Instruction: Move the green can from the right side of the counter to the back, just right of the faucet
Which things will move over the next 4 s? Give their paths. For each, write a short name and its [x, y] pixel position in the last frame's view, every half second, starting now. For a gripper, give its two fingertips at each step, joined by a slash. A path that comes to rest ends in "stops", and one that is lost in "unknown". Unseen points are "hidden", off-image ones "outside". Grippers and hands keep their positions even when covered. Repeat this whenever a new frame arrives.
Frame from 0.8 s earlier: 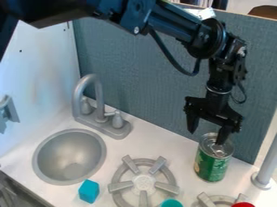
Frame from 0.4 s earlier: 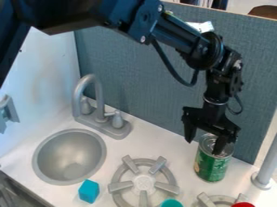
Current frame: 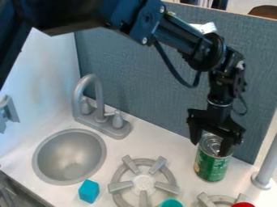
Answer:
green can: [213, 158] [213, 158] [211, 157] [209, 156] [199, 150] [178, 137] [152, 127] [150, 126] [150, 126]
black robot gripper: [194, 145]/[221, 156] [207, 146]/[233, 160] [205, 146]/[231, 161] [199, 146]/[224, 162] [185, 142]/[209, 158] [165, 130]/[187, 143] [139, 120]/[161, 131] [129, 127]/[153, 136] [132, 125]/[156, 133]

